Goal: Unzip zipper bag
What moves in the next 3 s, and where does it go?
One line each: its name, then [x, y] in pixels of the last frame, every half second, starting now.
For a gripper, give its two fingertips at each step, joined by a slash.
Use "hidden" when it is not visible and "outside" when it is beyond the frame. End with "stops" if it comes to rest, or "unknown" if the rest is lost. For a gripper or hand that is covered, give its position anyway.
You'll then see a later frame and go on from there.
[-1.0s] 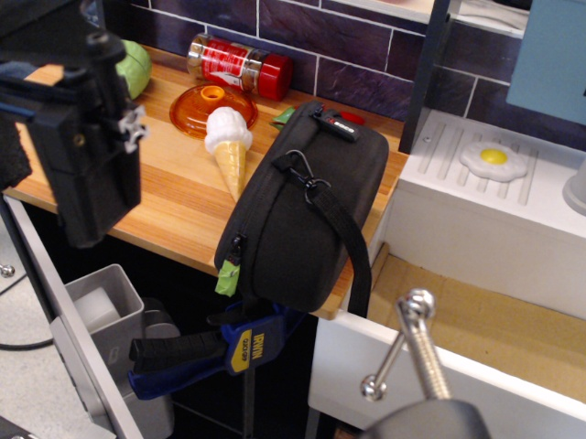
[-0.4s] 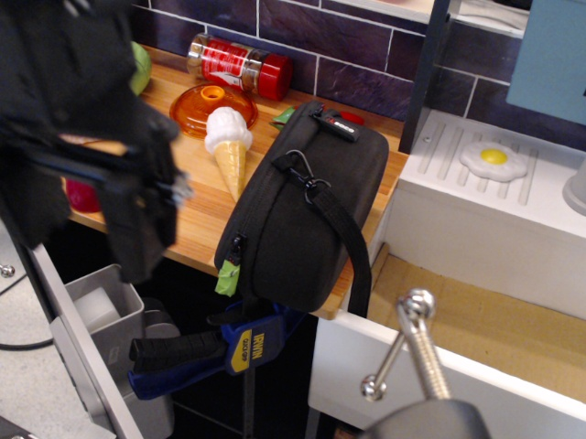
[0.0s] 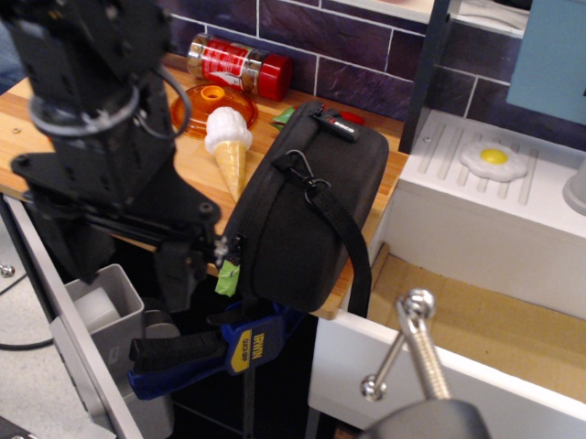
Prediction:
black robot gripper: [87, 278]/[178, 308] [133, 281]/[220, 307] [165, 270]/[244, 294] [177, 268]/[242, 293] [208, 284]/[227, 292] [222, 247]/[242, 251] [270, 130]/[287, 134]

